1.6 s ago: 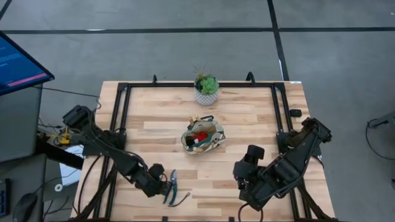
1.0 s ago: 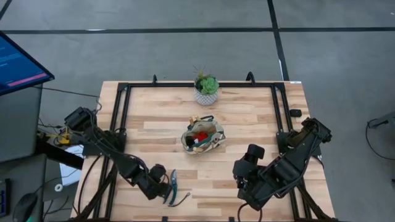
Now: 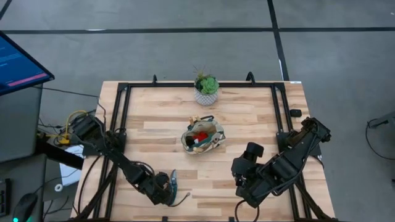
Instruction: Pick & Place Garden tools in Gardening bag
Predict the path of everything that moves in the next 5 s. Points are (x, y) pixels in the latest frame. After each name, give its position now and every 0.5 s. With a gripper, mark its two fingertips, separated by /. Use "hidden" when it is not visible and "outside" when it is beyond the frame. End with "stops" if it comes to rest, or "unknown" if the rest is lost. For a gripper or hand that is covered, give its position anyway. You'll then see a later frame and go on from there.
teal-handled pruning shears: (172, 188) (173, 186) (174, 183) (172, 171) (172, 163) (170, 157) (166, 151) (163, 147) (170, 147) (177, 146) (180, 144)
robot's left gripper: (161, 199)/(167, 202) (165, 201)/(166, 202) (166, 196)/(166, 196) (163, 183)/(163, 183) (163, 178)/(163, 178) (168, 162)/(168, 162) (161, 164)/(161, 164) (159, 158)/(159, 158) (169, 156)/(169, 156) (176, 155)/(176, 155) (180, 152)/(180, 152)
robot's right gripper: (233, 174)/(237, 160) (232, 173)/(236, 159) (231, 174)/(233, 159) (197, 178)/(194, 163) (180, 171)/(176, 157) (206, 168)/(205, 152) (213, 165)/(215, 149) (206, 154)/(211, 139) stops

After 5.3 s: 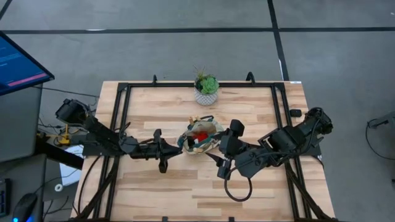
teal-handled pruning shears: (181, 142) (181, 141) (181, 140) (181, 139) (183, 138) (184, 137) (183, 136) (181, 136) (181, 133) (182, 132) (184, 131)
robot's left gripper: (181, 150)/(181, 150) (181, 151)/(181, 151) (180, 151)/(180, 151) (181, 146)/(181, 146) (183, 148)/(183, 148) (185, 141)/(185, 141) (182, 144)/(182, 144) (180, 144)/(180, 144) (181, 139)/(181, 139) (185, 138)/(185, 138) (186, 139)/(186, 139)
robot's right gripper: (206, 152)/(211, 137) (206, 151)/(211, 136) (204, 146)/(210, 131) (203, 142)/(209, 128) (203, 140)/(209, 126) (203, 140)/(209, 126) (204, 140)/(210, 126) (204, 140)/(210, 126) (203, 138)/(209, 124) stops

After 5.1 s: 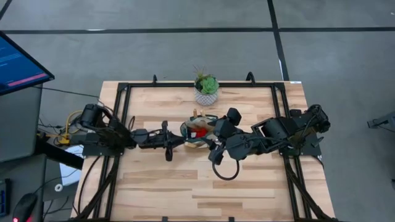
robot's left gripper: (186, 139)/(186, 139) (186, 134)/(185, 131) (183, 128)/(179, 119) (160, 112)/(152, 104) (136, 87)/(136, 87) (162, 90)/(162, 90) (156, 83)/(156, 83) (146, 99)/(146, 99) (145, 114)/(145, 114) (153, 126)/(153, 126) (155, 130)/(155, 130)
robot's right gripper: (201, 137)/(208, 123) (200, 137)/(207, 124) (200, 137)/(207, 124) (192, 120)/(198, 106) (206, 81)/(210, 69) (234, 75)/(234, 65) (253, 83)/(253, 82) (252, 88)/(252, 88) (252, 96)/(252, 96) (250, 104)/(250, 104) (247, 107)/(247, 107)

